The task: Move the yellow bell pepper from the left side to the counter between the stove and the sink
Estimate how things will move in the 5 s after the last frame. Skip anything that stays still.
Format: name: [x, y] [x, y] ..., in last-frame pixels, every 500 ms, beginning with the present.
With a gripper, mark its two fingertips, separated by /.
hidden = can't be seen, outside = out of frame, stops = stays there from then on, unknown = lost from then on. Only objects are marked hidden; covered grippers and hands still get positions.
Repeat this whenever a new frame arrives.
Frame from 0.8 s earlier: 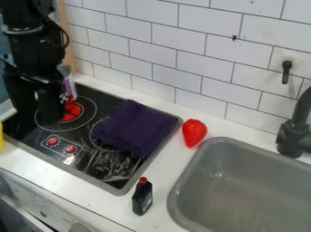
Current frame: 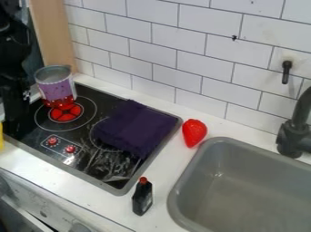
yellow bell pepper: [0, 137] [0, 137] [0, 137] [0, 137] [0, 137] hidden hidden [52, 105] [119, 109] [148, 126] [160, 143]
black robot gripper: [0, 124]/[17, 134] outside outside outside outside outside outside [39, 86]/[46, 89] [109, 88]/[117, 91] [142, 104]/[149, 106] [153, 122]/[160, 124]

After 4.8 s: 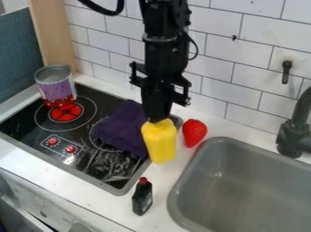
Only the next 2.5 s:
yellow bell pepper: [159, 140] [160, 146] [161, 151] [162, 156] stops
black robot gripper: [153, 119]/[160, 122] [153, 125]/[160, 128] [154, 131]/[161, 134] [152, 133]/[162, 137] [143, 119]/[167, 129] [103, 95]/[128, 103]

